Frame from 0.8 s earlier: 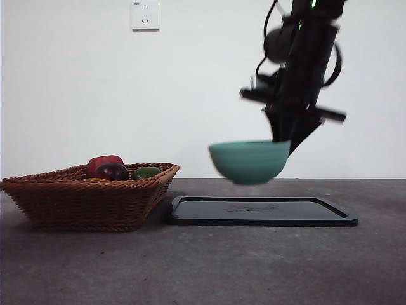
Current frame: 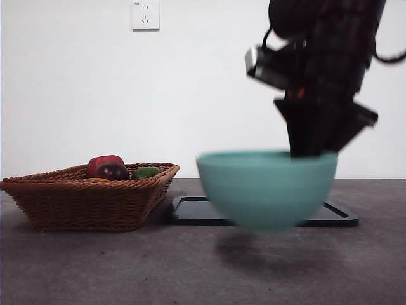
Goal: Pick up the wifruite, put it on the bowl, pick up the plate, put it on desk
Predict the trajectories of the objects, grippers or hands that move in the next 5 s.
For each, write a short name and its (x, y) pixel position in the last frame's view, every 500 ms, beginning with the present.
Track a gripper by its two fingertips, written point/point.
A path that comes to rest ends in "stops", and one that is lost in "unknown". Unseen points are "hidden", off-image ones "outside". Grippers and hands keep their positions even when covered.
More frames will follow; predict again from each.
teal bowl: (266, 190) (265, 236) (259, 235) stops
black robot gripper: (305, 178)/(313, 179) (302, 225)/(311, 226) (293, 223)/(307, 225) (345, 95)/(380, 97) outside outside outside outside outside outside outside

